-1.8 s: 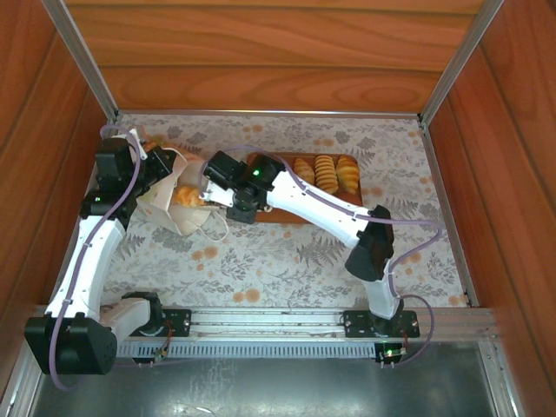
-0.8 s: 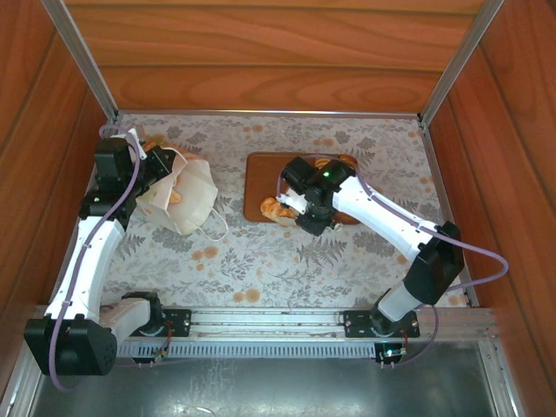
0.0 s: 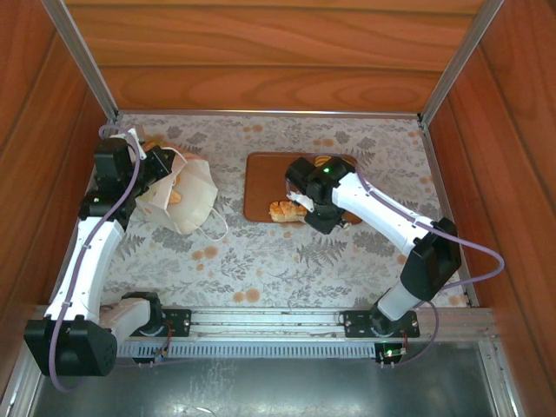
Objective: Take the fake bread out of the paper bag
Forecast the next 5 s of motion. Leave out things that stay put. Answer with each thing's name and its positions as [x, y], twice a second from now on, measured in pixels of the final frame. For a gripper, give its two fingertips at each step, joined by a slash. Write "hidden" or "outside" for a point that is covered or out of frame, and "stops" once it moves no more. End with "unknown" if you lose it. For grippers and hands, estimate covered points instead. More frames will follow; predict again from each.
braided bread roll: [288, 211] [287, 211] [287, 211] [289, 211] [293, 210] [300, 210] [307, 210] [314, 209] stops
serving tongs: [314, 219] [299, 216] [287, 212] [285, 211] [290, 212] [289, 207] [287, 200] [285, 193] [247, 210] [206, 226] [196, 214]
robot's right gripper: [326, 227]/[333, 217] [296, 210]/[306, 203] [288, 217]/[299, 210] [284, 217]/[295, 209] [291, 217]/[302, 210] [306, 222]/[318, 215] [310, 220]/[322, 214] [293, 207]/[305, 201] [243, 237]/[250, 227] [211, 237]/[218, 228] [199, 226]/[208, 216]

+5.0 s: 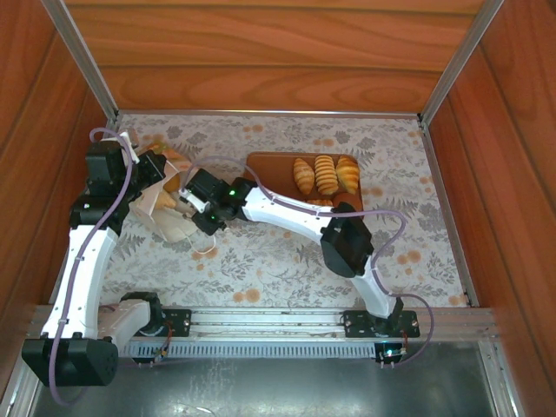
triangular pastry: [163, 200] [166, 196] [168, 192] [170, 189] [172, 190] [175, 191] [177, 192] [185, 191] [212, 191] [257, 196] hidden
serving tongs: [196, 214] [198, 211] [200, 209] [202, 207] [202, 207] [202, 208] [203, 209] [214, 210] [248, 212] [289, 217] [283, 216]
robot's right gripper: [199, 226]/[208, 216] [189, 221]/[199, 211] [197, 226]/[203, 220] [212, 218]/[217, 212] [211, 230]/[219, 222] [204, 225]/[215, 218] [202, 218]/[210, 216] [212, 216]/[219, 213] [256, 225]/[261, 220] [298, 224]/[304, 217] [302, 210]/[308, 203]

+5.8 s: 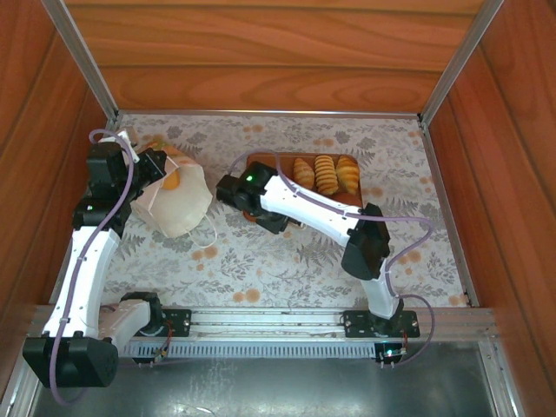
serving tongs: [275, 214] [271, 214] [270, 212] [272, 209] [273, 206] [272, 209] [271, 212] [274, 210] [278, 205] [279, 200] [275, 195]
robot's right gripper: [289, 219]/[295, 207] [280, 221]/[285, 211] [276, 216]/[280, 208] [283, 203]/[286, 196] [287, 212]/[291, 206] [292, 221]/[297, 213] [281, 225]/[288, 214] [276, 222]/[286, 210] [279, 202]/[293, 197] [282, 214]/[293, 210] [282, 211]/[295, 207]

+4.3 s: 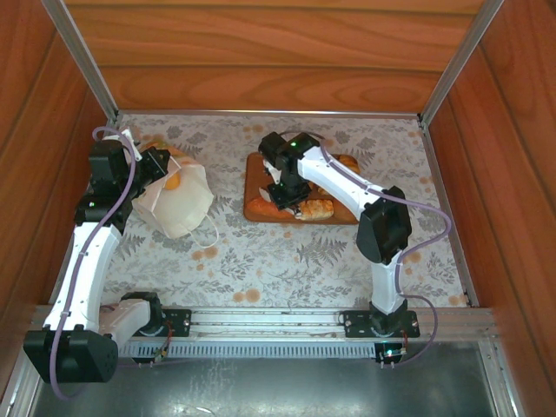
paper bag: [172, 191] [172, 191] [173, 190] [175, 187] [180, 182] [182, 181] [181, 182] stops
serving tongs: [281, 202] [277, 197] [273, 193] [257, 196] [235, 206] [224, 208] [212, 202] [201, 196] [194, 197] stops
robot's left gripper: [167, 152]/[167, 152] [167, 152]/[167, 152] [168, 152]/[168, 152] [170, 148]/[170, 148] [188, 141]/[188, 141] [190, 141]/[190, 141] [187, 141]/[187, 141] [180, 146]/[180, 146] [180, 147]/[180, 147] [184, 149]/[184, 149] [188, 150]/[188, 150]
robot's right gripper: [280, 209]/[291, 204] [283, 211]/[294, 207] [279, 202]/[291, 197] [257, 207]/[266, 204] [238, 221]/[245, 218] [225, 222]/[234, 220] [207, 209]/[217, 208] [198, 203]/[209, 203] [194, 208]/[205, 209] [188, 204]/[199, 205] [186, 205]/[197, 207]

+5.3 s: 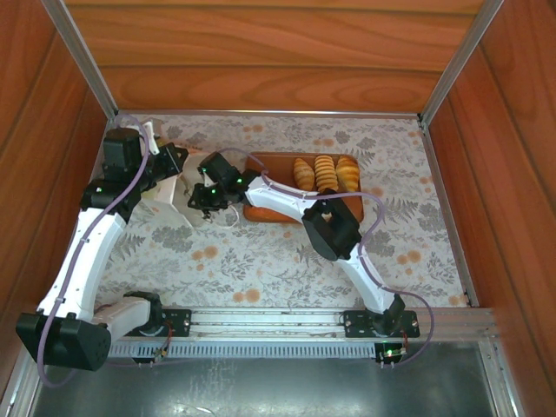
large oval bread loaf: hidden [172, 177] [177, 177] [177, 176] [178, 175] [180, 176] [183, 179] [184, 189] [181, 199] stops
serving tongs: [191, 196] [197, 195] [205, 207] [200, 197] [195, 193] [201, 192] [210, 197] [215, 214] [215, 225] [211, 222] [207, 218]
robot's right gripper: [189, 205]/[195, 206] [197, 206]/[203, 205] [210, 218]/[216, 215] [199, 207]/[209, 207] [193, 201]/[204, 203] [195, 201]/[201, 201] [215, 207]/[221, 204] [228, 222]/[231, 216] [228, 231]/[233, 221] [220, 222]/[227, 213] [208, 227]/[220, 217]

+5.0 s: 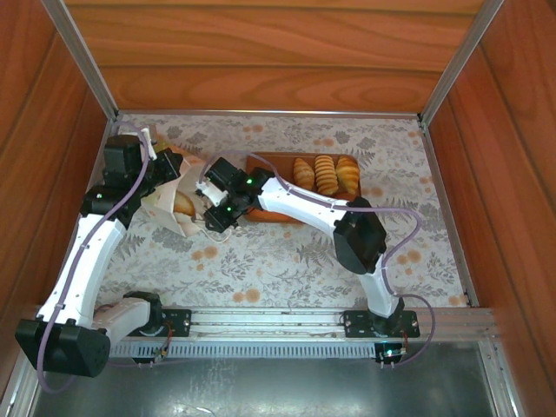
large oval bread loaf: [179, 202] [178, 202] [181, 201] [189, 199] [197, 196] [204, 188] [215, 181] [231, 175] [255, 166] [275, 167] [275, 173]
serving tongs: [207, 218] [205, 217] [208, 216] [220, 216] [232, 216] [245, 213] [258, 208] [272, 204] [292, 196] [305, 189] [301, 186]
robot's left gripper: [181, 156]/[182, 156] [182, 156]/[182, 156] [182, 156]/[182, 156] [181, 156]/[181, 156] [179, 155]/[179, 155] [176, 151]/[176, 151] [172, 148]/[172, 148] [171, 148]/[171, 148] [169, 148]/[169, 148] stops
robot's right gripper: [209, 227]/[220, 217] [204, 228]/[216, 216] [213, 223]/[219, 217] [224, 219]/[230, 213] [239, 227]/[245, 220] [249, 222]/[255, 214] [267, 221]/[272, 212] [283, 215]/[288, 206] [304, 204]/[311, 195] [310, 197]/[317, 191] [300, 194]/[307, 188]

